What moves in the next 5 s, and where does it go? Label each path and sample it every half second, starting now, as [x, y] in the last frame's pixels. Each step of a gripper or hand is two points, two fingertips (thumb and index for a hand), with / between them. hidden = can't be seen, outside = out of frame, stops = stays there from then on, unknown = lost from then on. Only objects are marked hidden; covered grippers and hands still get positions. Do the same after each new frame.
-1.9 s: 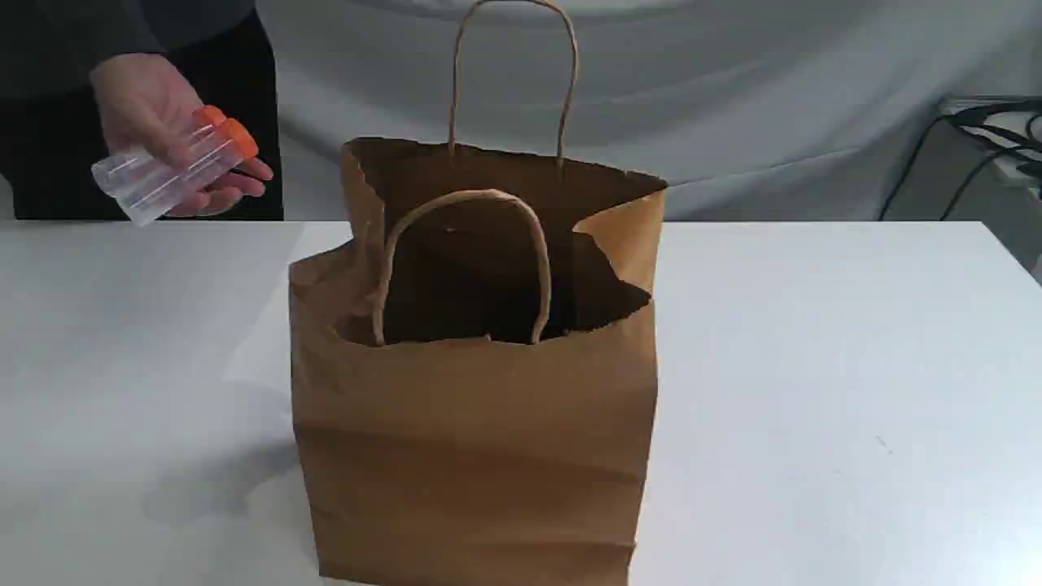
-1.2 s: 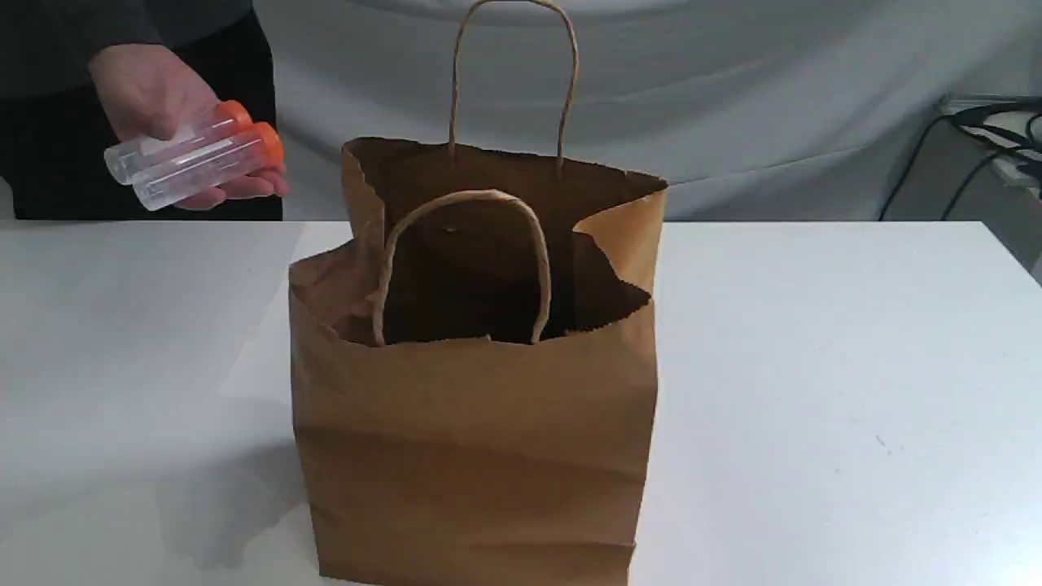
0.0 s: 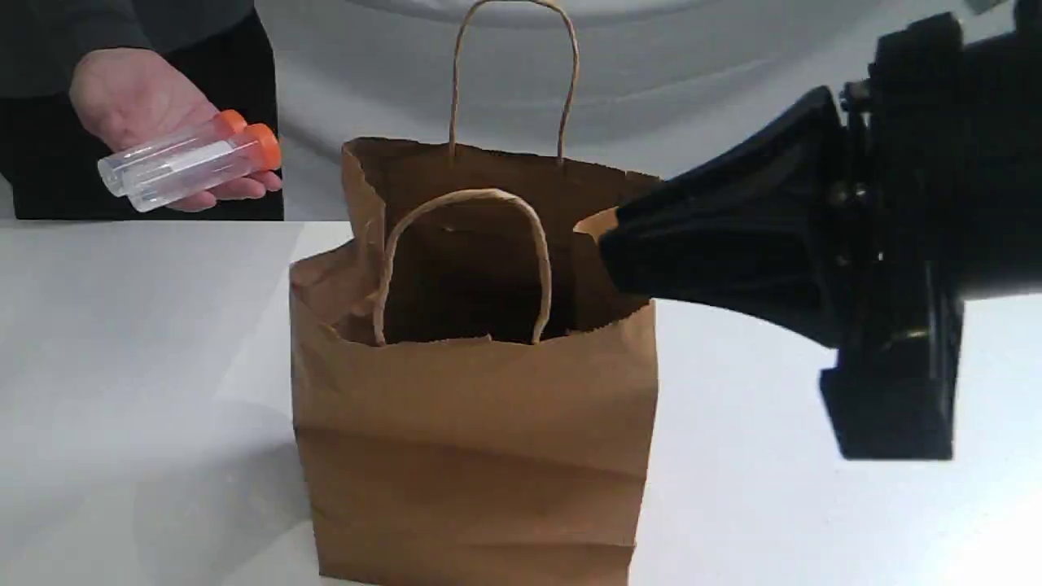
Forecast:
clear tube with orange cap: [204, 168] [190, 176] [173, 150] [177, 161] [188, 170] [185, 179] [178, 186] [175, 194] [195, 174] [213, 154] [228, 158]
clear tube with orange cap: [173, 153] [161, 161] [150, 168] [137, 150] [146, 156] [143, 164] [136, 173] [134, 181] [154, 159] [171, 135] [191, 139]
human hand: [101, 127]/[278, 184] [101, 140]/[265, 194] [130, 151]/[247, 189] [129, 150]/[251, 174] [126, 151]/[255, 185] [116, 159]/[249, 195] [107, 167]/[240, 202] [107, 174]/[236, 210] [126, 151]/[258, 188] [145, 126]/[279, 163] [166, 131]/[294, 166]
robot's left gripper: outside outside outside outside outside outside outside [304, 146]/[339, 176] [358, 120]/[395, 151] [395, 143]/[431, 171] [411, 179]/[426, 193]
robot's right gripper: [609, 262]/[621, 240] [518, 287]/[585, 215] [502, 297]/[559, 242] [495, 287]/[530, 258] [509, 274]/[511, 273] [509, 306]/[510, 305] [511, 316]/[512, 314] [511, 317]/[512, 316] [510, 321]/[512, 319] stops

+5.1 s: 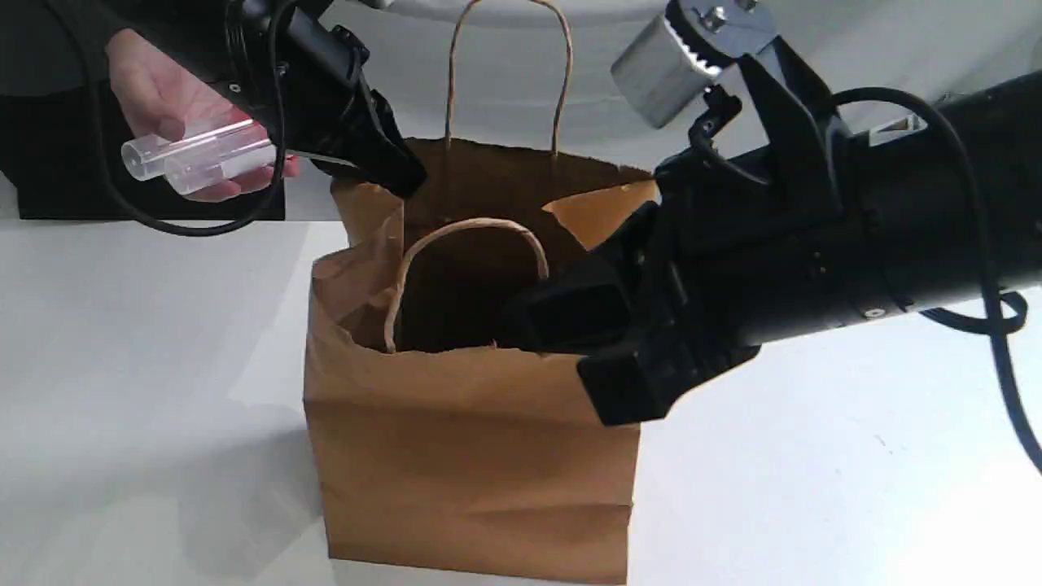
brown paper bag: [477, 360] [488, 361] [537, 326] [561, 315] [566, 321] [515, 281] [485, 253] [515, 304] [524, 323] stops
clear tube with orange cap: [231, 160] [238, 150] [284, 57] [371, 43] hidden hidden hidden hidden hidden hidden hidden
clear tube with orange cap: [195, 142] [202, 133] [258, 47] [352, 34] hidden hidden hidden hidden hidden hidden hidden
human hand: [171, 133]/[296, 168] [190, 120]/[304, 160] [268, 48]/[329, 62] outside [49, 117]/[94, 104] outside [26, 143]/[49, 164] outside outside outside outside
robot's left gripper: [416, 185]/[421, 189] [409, 179]/[409, 179] [365, 171]/[366, 171] [381, 210]/[381, 210] [381, 211]/[381, 211] [373, 146]/[373, 146] [362, 100]/[362, 100] [419, 163]/[419, 163] [413, 165]/[430, 164] [400, 157]/[447, 152] [358, 95]/[404, 94]
robot's right gripper: [509, 328]/[511, 327] [484, 200]/[486, 199] outside outside outside [515, 63]/[517, 63] [548, 200]/[550, 199] [532, 207]/[534, 207] [545, 297]/[547, 297] [547, 292]/[548, 291] [547, 288]/[549, 288]

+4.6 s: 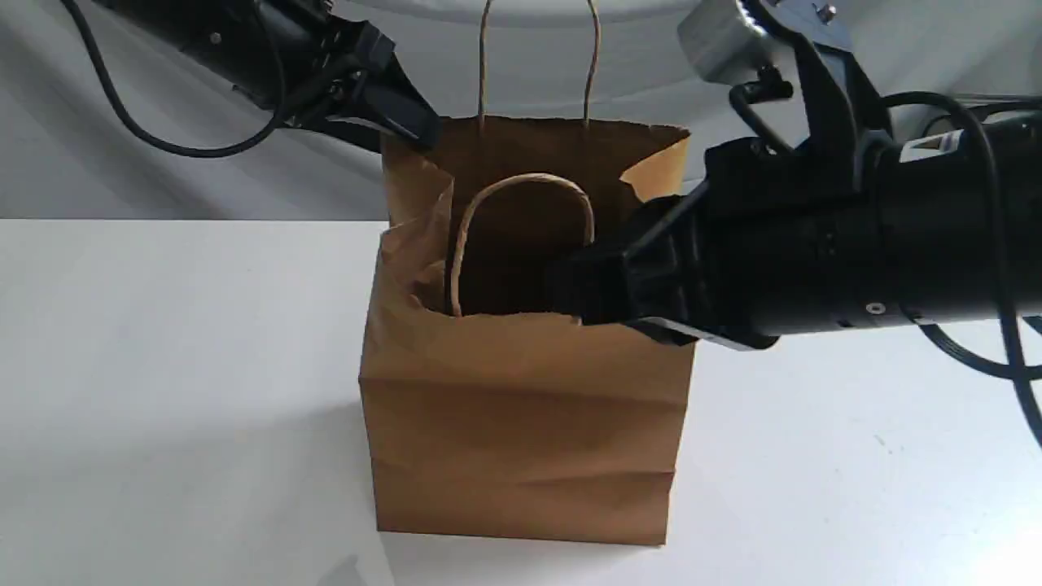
robot's left gripper: [398, 148]/[444, 143] [321, 87]/[356, 91] outside outside [79, 77]/[79, 77] outside outside outside stops
robot's right gripper: [547, 290]/[549, 289] [547, 288]/[549, 288] [524, 278]/[578, 268] [572, 230]/[646, 207] [751, 225]/[793, 211] outside [984, 296]/[984, 296] [987, 293]/[987, 293] [987, 293]/[987, 293] outside outside

